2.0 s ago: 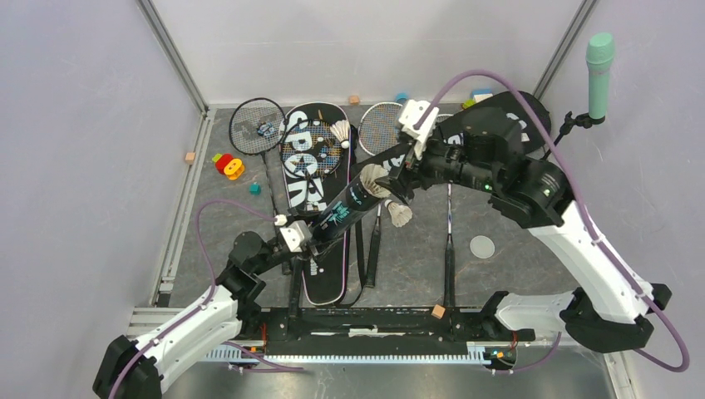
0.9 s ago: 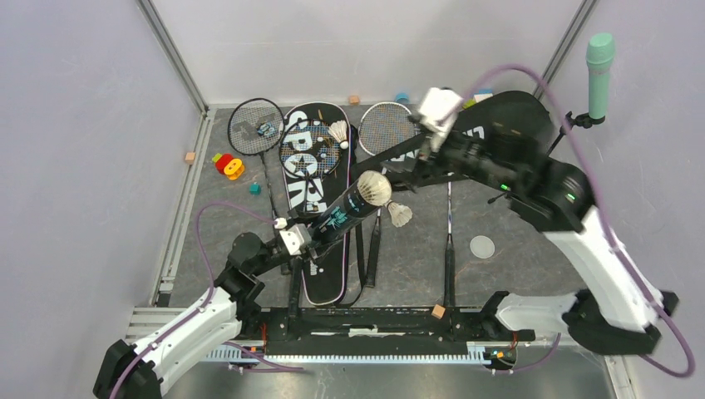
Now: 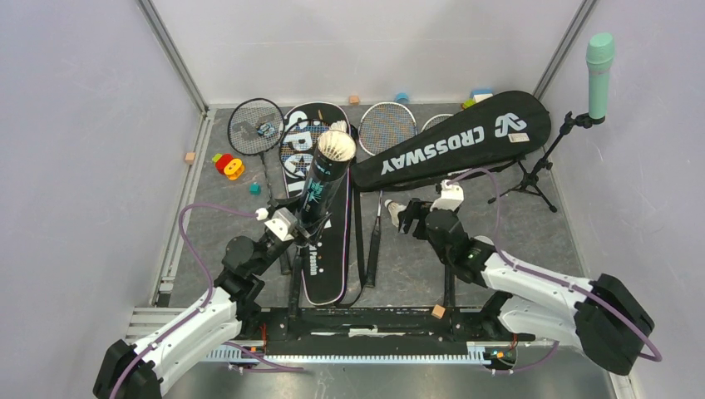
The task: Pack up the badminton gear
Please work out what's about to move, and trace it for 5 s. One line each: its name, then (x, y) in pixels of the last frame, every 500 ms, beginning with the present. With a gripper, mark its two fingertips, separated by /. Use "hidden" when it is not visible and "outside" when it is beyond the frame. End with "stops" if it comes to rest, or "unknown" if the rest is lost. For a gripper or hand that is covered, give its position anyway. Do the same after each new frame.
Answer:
black shuttlecock tube: (318, 188) (317, 187) (323, 193) (338, 207) (347, 219) (350, 224) (350, 224) (342, 216) (302, 179) (265, 165) (268, 166)
white shuttlecock: (336, 147) (334, 145) (344, 152) (370, 170) (387, 193) (388, 203) hidden hidden hidden hidden hidden
white shuttlecock: (398, 213) (398, 211) (402, 193) (414, 158) (417, 183) (396, 195) hidden (383, 191) (320, 135) (256, 113) (262, 112)
robot's left gripper: (311, 193)/(331, 211) (311, 192)/(331, 211) (310, 192)/(330, 210) (322, 206)/(338, 228) (326, 217)/(338, 241) (327, 222)/(337, 246) (327, 223)/(337, 248) (322, 214)/(335, 238) (284, 188)/(308, 199) (260, 184)/(287, 187) (262, 185)/(289, 188)
robot's right gripper: (400, 213)/(426, 215) (394, 208)/(409, 213) (398, 200)/(398, 200) (414, 168)/(414, 168) (423, 196)/(423, 196) (399, 206)/(399, 206) (371, 219)/(371, 219) (391, 200)/(393, 172) (423, 144)/(462, 116) (352, 141)/(378, 124) (323, 132)/(346, 120)

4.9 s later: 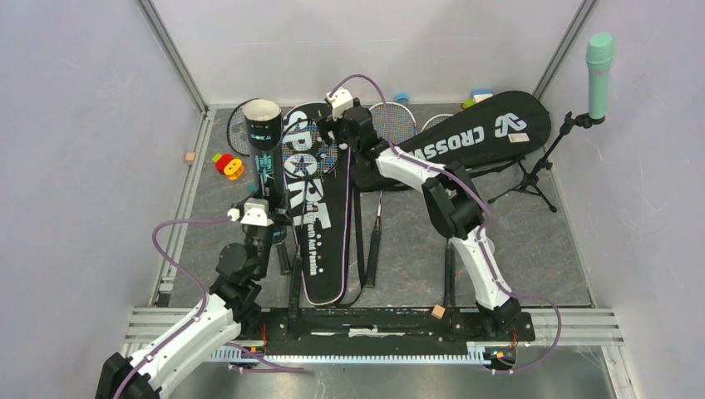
black shuttlecock tube: (268, 166) (267, 166) (281, 169) (314, 180) (318, 186) (318, 186) (319, 187) (340, 210) (347, 223) stops
white shuttlecock: (262, 112) (260, 112) (279, 116) (326, 131) hidden hidden hidden hidden hidden hidden hidden
white shuttlecock: (340, 133) hidden (358, 93) (375, 87) (332, 118) (333, 123) (333, 135) (372, 175) (385, 198) hidden (387, 198)
robot's left gripper: (262, 185)/(289, 188) (262, 185)/(289, 188) (267, 185)/(293, 189) (307, 193)/(328, 207) (318, 195)/(336, 212) (318, 195)/(336, 212) (319, 195)/(337, 213) (329, 210)/(343, 233) (333, 220)/(343, 245) (334, 228)/(342, 253) (332, 222)/(342, 247)
robot's right gripper: (323, 129)/(346, 115) (331, 136)/(346, 132) (339, 124)/(347, 121) (371, 93)/(378, 84) (329, 128)/(333, 116) (320, 142)/(328, 117) (328, 138)/(348, 108) (362, 161)/(385, 120) (403, 197)/(423, 153) (370, 201)/(382, 163) (373, 196)/(384, 155)

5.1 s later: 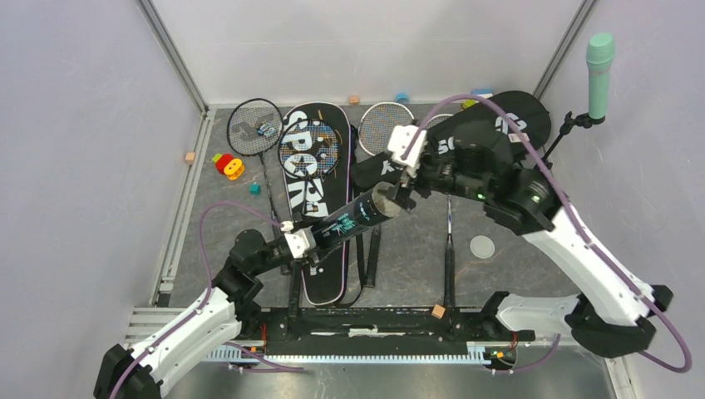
black shuttlecock tube: (348, 224) (326, 189) (304, 168) (304, 168) (305, 168) (307, 168) (322, 181) (352, 211) (359, 227) stops
white shuttlecock: (387, 198) (352, 149) (311, 112) (311, 112) (312, 112) (316, 113) (341, 134) (392, 182) (403, 205) stops
round translucent tube lid: (481, 247) (481, 247) (481, 247) (481, 247) (478, 247) hidden hidden (440, 179) (430, 201) (424, 199) (409, 202)
robot's left gripper: (331, 219)/(342, 244) (312, 193)/(332, 212) (296, 182)/(319, 193) (296, 182)/(319, 193) (297, 183)/(320, 193) (298, 183)/(321, 194) (305, 186)/(326, 199) (338, 215)/(348, 240) (342, 226)/(348, 252) stops
robot's right gripper: (379, 189)/(393, 148) (444, 145)/(487, 123) (467, 209)/(503, 209) (472, 246)/(489, 248) (468, 240)/(485, 242) (465, 242)/(471, 243) (467, 227)/(467, 227) (436, 189)/(436, 189) (434, 213)/(434, 213) (431, 208)/(431, 208) (411, 214)/(411, 214)

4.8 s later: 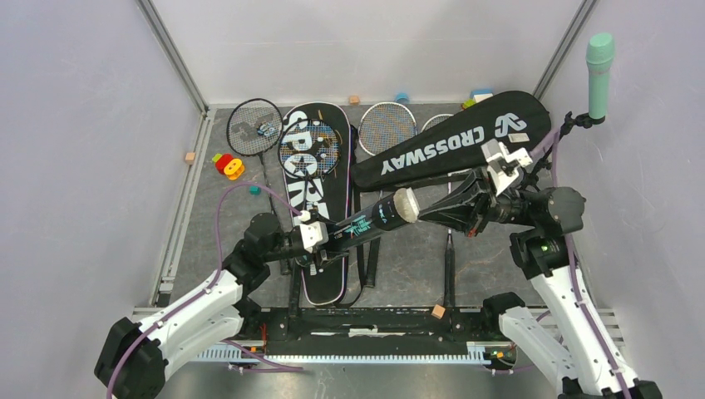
black shuttlecock tube: (359, 226) (359, 224) (359, 223) (358, 224) (357, 223) (355, 221) (347, 214) (333, 196) (315, 171) (333, 174) (349, 175)
round translucent tube lid: (411, 204) (407, 199) (405, 197) (403, 199) (401, 198) (398, 195) (386, 181) (357, 157) (315, 107) (340, 105) (351, 107)
robot's left gripper: (344, 227)/(350, 252) (343, 226)/(349, 251) (342, 226)/(348, 251) (343, 225)/(349, 251) (343, 226)/(349, 252) (338, 226)/(347, 250) (335, 223)/(346, 246) (325, 203)/(340, 225) (315, 185)/(333, 201) (337, 195)/(351, 211) (340, 192)/(357, 213)
robot's right gripper: (419, 212)/(419, 212) (405, 209)/(405, 209) (403, 209)/(403, 207) (402, 206)/(404, 193) (397, 204)/(397, 193) (393, 213)/(394, 202) (383, 208)/(381, 193) (389, 177)/(404, 139) (359, 211)/(369, 181) (332, 194)/(348, 166) (325, 180)/(340, 164)

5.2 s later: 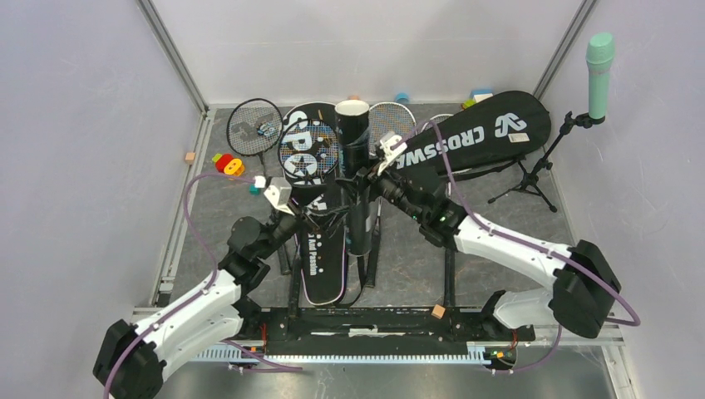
black shuttlecock tube: (355, 174) (461, 200) (487, 223) stops
black Crossway racket bag: (460, 143) (460, 143) (460, 143) (460, 143) (460, 143) (460, 143) (460, 143) (460, 143) (453, 139) (408, 127) (390, 161)
robot's left gripper: (329, 186)/(349, 205) (302, 179)/(331, 182) (289, 184)/(319, 182) (284, 184)/(315, 181) (287, 189)/(317, 186) (282, 202)/(312, 196) (278, 209)/(307, 203) (277, 210)/(306, 203) (275, 214)/(304, 207) (269, 209)/(299, 201) (264, 202)/(293, 193)
robot's right gripper: (339, 176)/(357, 161) (446, 182)/(471, 176) (477, 202)/(502, 198) (468, 177)/(502, 174) (423, 184)/(448, 181) (422, 183)/(448, 188) (421, 177)/(444, 189) (423, 161)/(438, 177) (428, 163)/(428, 163) (388, 134)/(388, 134) (393, 188)/(393, 188)

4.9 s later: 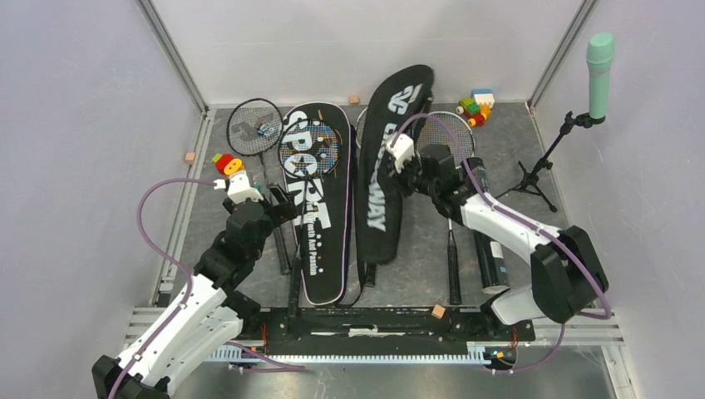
black Crossway racket bag: (390, 157) (391, 201) (392, 201) (392, 201) (392, 199) (389, 195) (380, 198) (380, 203) (384, 205) (391, 206) (398, 206)
robot's left gripper: (262, 203)/(291, 194) (301, 199)/(328, 193) (348, 185)/(376, 184) (393, 199)/(419, 208) (397, 199)/(420, 208) (414, 199)/(415, 199) (395, 202)/(395, 202) (392, 195)/(392, 195) (393, 198)/(393, 198) (390, 198)/(390, 198) (329, 187)/(329, 187)
robot's right gripper: (388, 176)/(388, 176) (408, 235)/(421, 224) (427, 206)/(454, 203) (459, 194)/(489, 201) (463, 194)/(494, 202) (469, 193)/(500, 203) (449, 202)/(479, 205) (422, 198)/(445, 199) (398, 195)/(418, 195) (394, 194)/(406, 195) (414, 177)/(414, 177)

